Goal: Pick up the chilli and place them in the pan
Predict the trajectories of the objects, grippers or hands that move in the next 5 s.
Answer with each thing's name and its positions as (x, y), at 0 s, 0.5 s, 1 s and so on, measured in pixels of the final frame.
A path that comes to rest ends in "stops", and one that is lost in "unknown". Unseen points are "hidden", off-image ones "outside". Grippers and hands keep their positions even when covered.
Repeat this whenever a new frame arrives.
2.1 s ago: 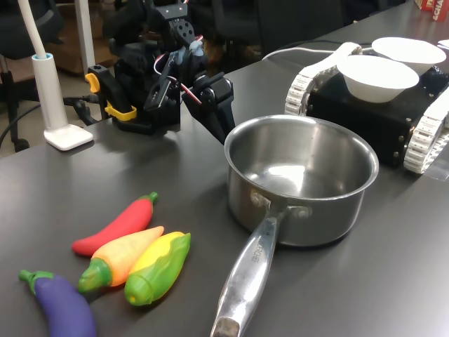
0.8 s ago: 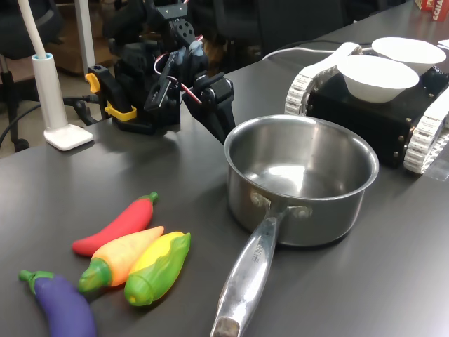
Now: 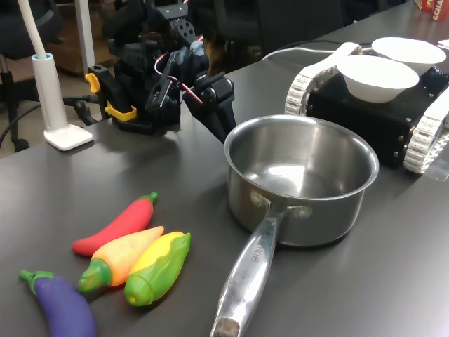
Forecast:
robot's right gripper: (235, 139) (238, 138) (242, 124) (246, 93) (240, 73) (225, 59) (199, 70) (174, 91) (153, 117) (147, 127) (159, 137)

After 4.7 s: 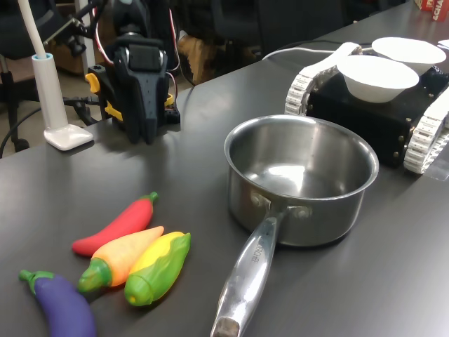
red toy chilli pepper: (120, 226) (120, 226) (120, 226) (120, 226) (119, 226) (119, 227) (116, 227) (106, 227) (104, 227) (92, 209) (80, 191)
robot's right gripper: (154, 131) (162, 136) (159, 146) (139, 160) (131, 190) (140, 200) (127, 208) (115, 213) (116, 217) (95, 216) (82, 197)

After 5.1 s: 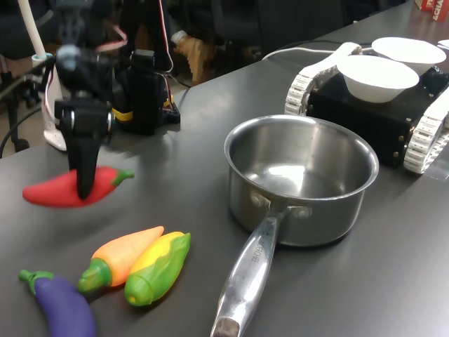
red toy chilli pepper: (77, 187) (111, 101) (158, 28) (246, 24) (287, 78) (289, 106) (291, 135) (330, 176) stops
robot's right gripper: (83, 185) (109, 75) outside outside (309, 57) (312, 96) (307, 122) (317, 96) (314, 72) (302, 48) (291, 50)

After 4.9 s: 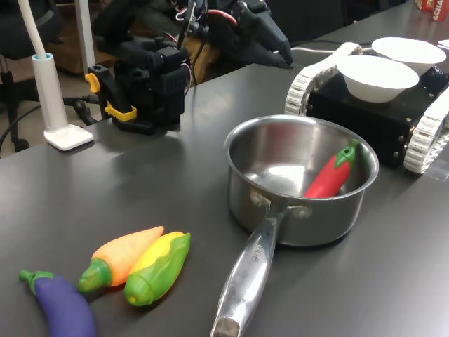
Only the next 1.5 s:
robot's right gripper: (291, 47) (279, 74) (256, 120) (247, 136)

